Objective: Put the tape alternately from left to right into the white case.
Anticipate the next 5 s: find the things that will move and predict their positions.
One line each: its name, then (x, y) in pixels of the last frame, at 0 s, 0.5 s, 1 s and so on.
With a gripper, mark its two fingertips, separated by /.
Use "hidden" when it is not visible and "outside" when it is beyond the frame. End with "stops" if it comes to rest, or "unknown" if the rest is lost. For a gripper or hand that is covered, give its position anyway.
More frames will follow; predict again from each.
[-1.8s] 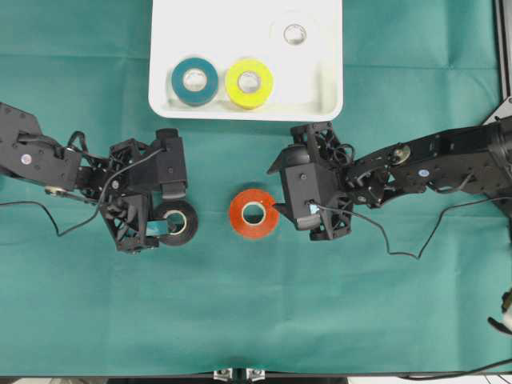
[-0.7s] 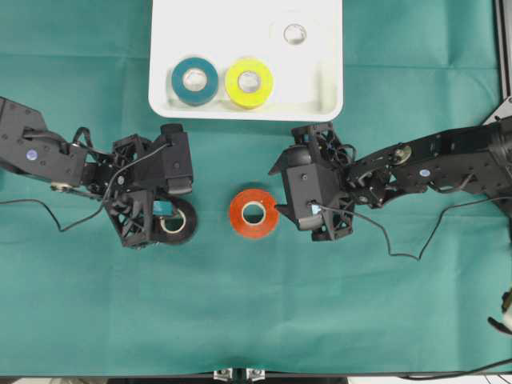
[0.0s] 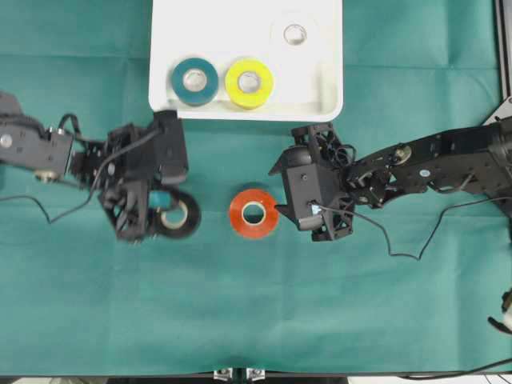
black tape roll: (175, 214) (185, 135) (191, 64) (193, 28) stops
robot's left gripper: (177, 197)/(177, 200) (189, 118)/(190, 121) (186, 50)/(188, 53) (192, 5)/(194, 8) (190, 6)/(192, 9) outside/(198, 32) (175, 14)/(187, 52) (181, 65)/(186, 106) (181, 99)/(182, 139) (182, 101)/(182, 141) (177, 104)/(178, 144)
robot's right gripper: (277, 212)/(273, 171) (277, 212)/(273, 171) (277, 212)/(273, 171) (277, 206)/(273, 166) (275, 195)/(273, 154) (274, 190)/(273, 149) (273, 189)/(272, 148) (271, 188)/(270, 147) (270, 190)/(269, 149) (268, 204)/(264, 163) (271, 231)/(266, 190)

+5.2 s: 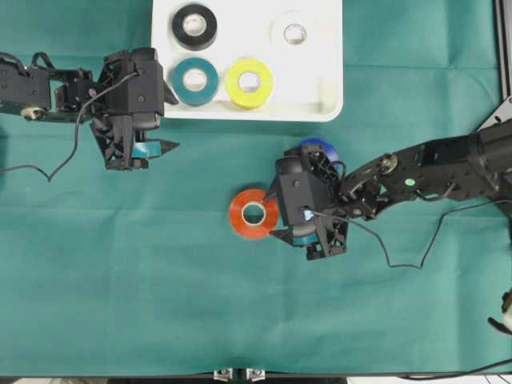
red tape roll: (254, 214) (254, 214) (254, 214) (253, 210) (252, 204) (252, 181) (257, 127) (262, 74) (275, 36) (285, 36) (292, 58)
robot's left gripper: (177, 104)/(178, 144) (178, 104)/(178, 144) (178, 104)/(178, 144) (178, 104)/(178, 144) (178, 105)/(178, 145) (179, 111)/(178, 151) (180, 112)/(178, 153) (180, 115)/(178, 156) (179, 117)/(178, 158) (176, 119)/(174, 159) (174, 119)/(173, 159)
robot's right gripper: (272, 237)/(268, 197) (262, 244)/(258, 205) (260, 250)/(256, 212) (258, 243)/(256, 205) (253, 230)/(252, 215) (252, 228)/(251, 213) (259, 193)/(260, 177) (251, 108)/(253, 92) (272, 56)/(277, 41) (275, 64)/(279, 50) (285, 84)/(289, 70)

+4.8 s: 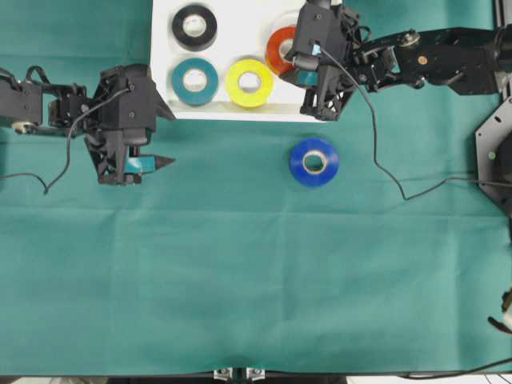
red tape roll: (290, 51) (294, 67) (296, 70) (298, 75) stops
robot's left gripper: (174, 120)/(173, 160) (174, 119)/(173, 160) (174, 119)/(173, 160) (174, 119)/(174, 160) (184, 116)/(184, 157) (201, 118)/(201, 159) (229, 119)/(229, 159) (256, 122)/(256, 162) (281, 137)/(267, 174) (289, 153)/(268, 185) (297, 169)/(271, 196)
robot's right gripper: (283, 75)/(287, 62) (288, 93)/(291, 80) (289, 95)/(293, 79) (287, 105)/(297, 67) (301, 99)/(311, 59) (322, 104)/(332, 63) (327, 107)/(336, 67) stops

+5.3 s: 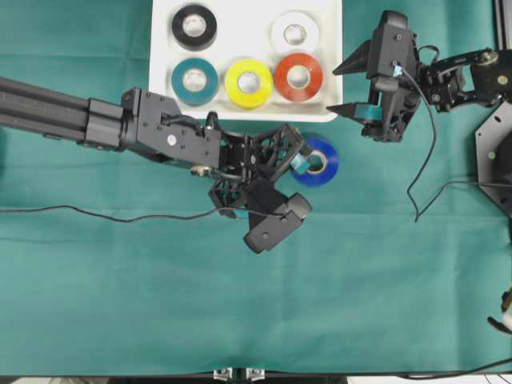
blue tape roll: (314, 162) (314, 162) (314, 162) (306, 163) (298, 164) (295, 162) (299, 158) (295, 142) (270, 78) (262, 62) (253, 46)
robot's left gripper: (306, 174)/(277, 198) (320, 163)/(291, 188) (306, 173)/(296, 181) (298, 175)/(295, 178) (288, 176)/(284, 179) (287, 175)/(284, 178) (289, 171)/(285, 174) (285, 157)/(281, 161) (263, 92)/(260, 96) (249, 54)/(247, 58) (242, 49)/(241, 53)

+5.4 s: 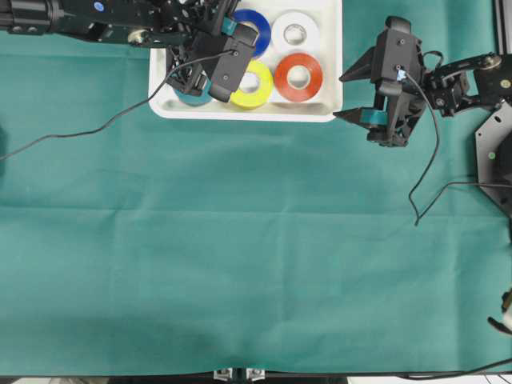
robot's left gripper: (243, 50)/(242, 54) (244, 50)/(241, 56) (254, 24)/(233, 74) (238, 42)/(216, 91) (227, 92)/(203, 140) (219, 122)/(199, 173) (215, 122)/(199, 175) (195, 118)/(182, 169) (171, 109)/(165, 160) (160, 109)/(155, 159) (135, 101)/(133, 152)
robot's right gripper: (337, 117)/(346, 79) (337, 117)/(346, 79) (337, 117)/(346, 78) (337, 117)/(346, 78) (337, 117)/(346, 79) (337, 117)/(346, 79) (335, 120)/(344, 81) (349, 121)/(355, 79) (370, 132)/(374, 89) (393, 135)/(396, 91) (398, 134)/(401, 90)

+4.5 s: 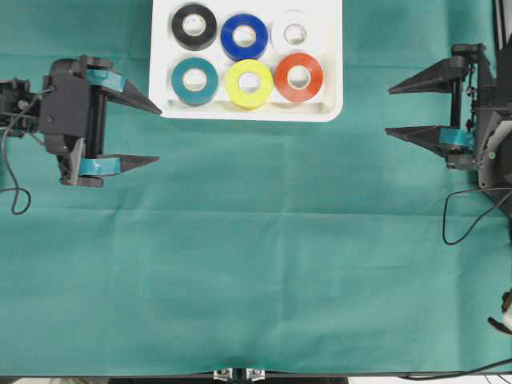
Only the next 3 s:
robot's left gripper: (160, 109)/(156, 160) (136, 102)/(134, 153) (105, 94)/(104, 146) (85, 92)/(85, 144) (70, 92)/(71, 144) (66, 94)/(66, 146) (66, 96)/(66, 147)
robot's right gripper: (392, 135)/(395, 91) (398, 134)/(401, 90) (401, 137)/(404, 94) (408, 139)/(411, 95) stops

